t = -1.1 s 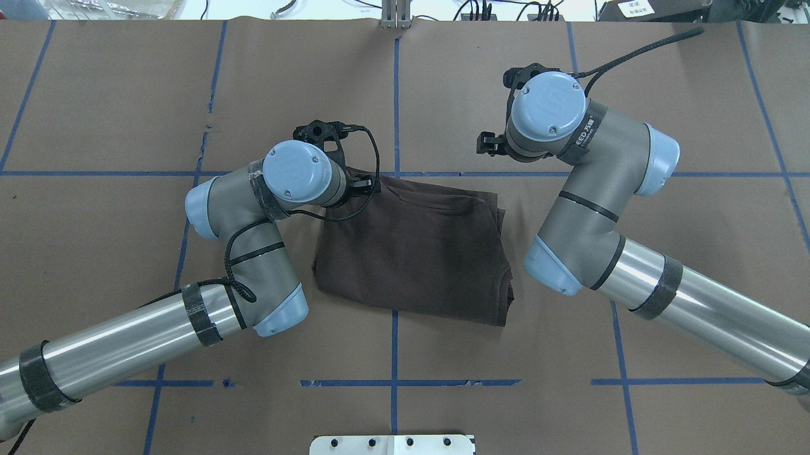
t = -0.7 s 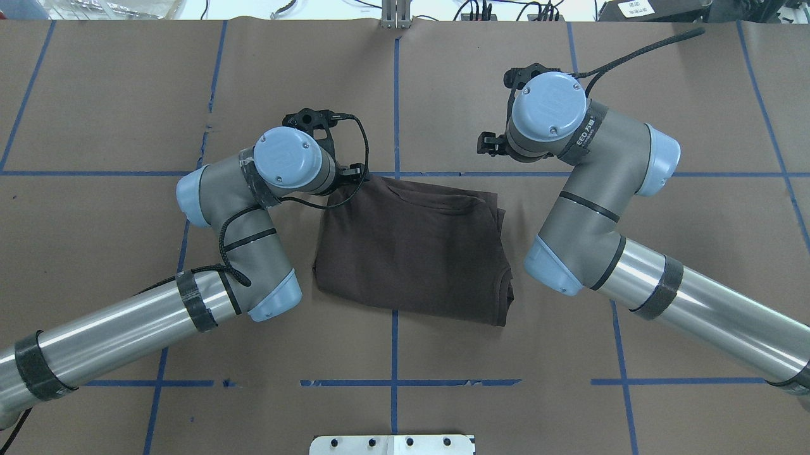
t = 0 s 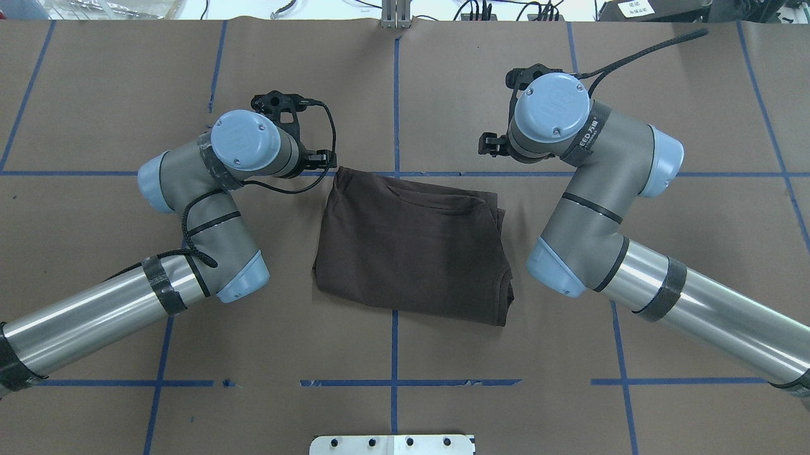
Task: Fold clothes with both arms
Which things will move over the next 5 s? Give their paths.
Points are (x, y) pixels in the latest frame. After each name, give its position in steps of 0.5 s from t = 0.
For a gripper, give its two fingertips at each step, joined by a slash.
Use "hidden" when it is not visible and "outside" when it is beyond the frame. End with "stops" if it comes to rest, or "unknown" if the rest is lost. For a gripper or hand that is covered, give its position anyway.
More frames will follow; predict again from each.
dark brown folded shirt: (415, 248) (415, 248) (415, 248) (415, 248) (415, 248) (415, 248) (410, 253) (393, 271) stops
robot's left gripper: (283, 164)/(325, 163) (290, 161)/(333, 161) (300, 194)/(344, 192) (311, 262)/(348, 257) (319, 281)/(347, 277) (320, 283)/(344, 279) (328, 289)/(329, 289) (316, 326)/(317, 326) (273, 291)/(308, 291) (150, 179)/(202, 193) outside
robot's right gripper: (497, 153)/(545, 154) (494, 155)/(541, 156) (490, 157)/(538, 158) (490, 157)/(538, 158) (491, 157)/(539, 158) (492, 157)/(540, 158) (492, 157)/(540, 158) (492, 157)/(540, 158) (499, 156)/(548, 156) (603, 138)/(653, 131) (747, 136)/(799, 124)

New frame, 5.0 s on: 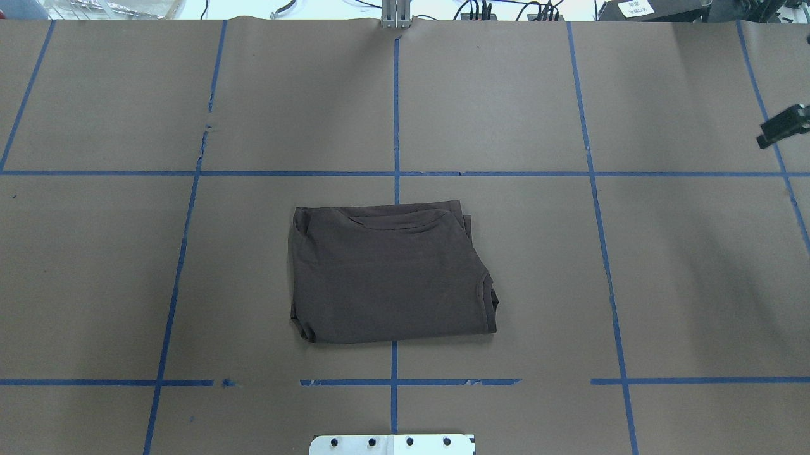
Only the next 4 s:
robot's right gripper: (759, 142)/outside outside outside stops

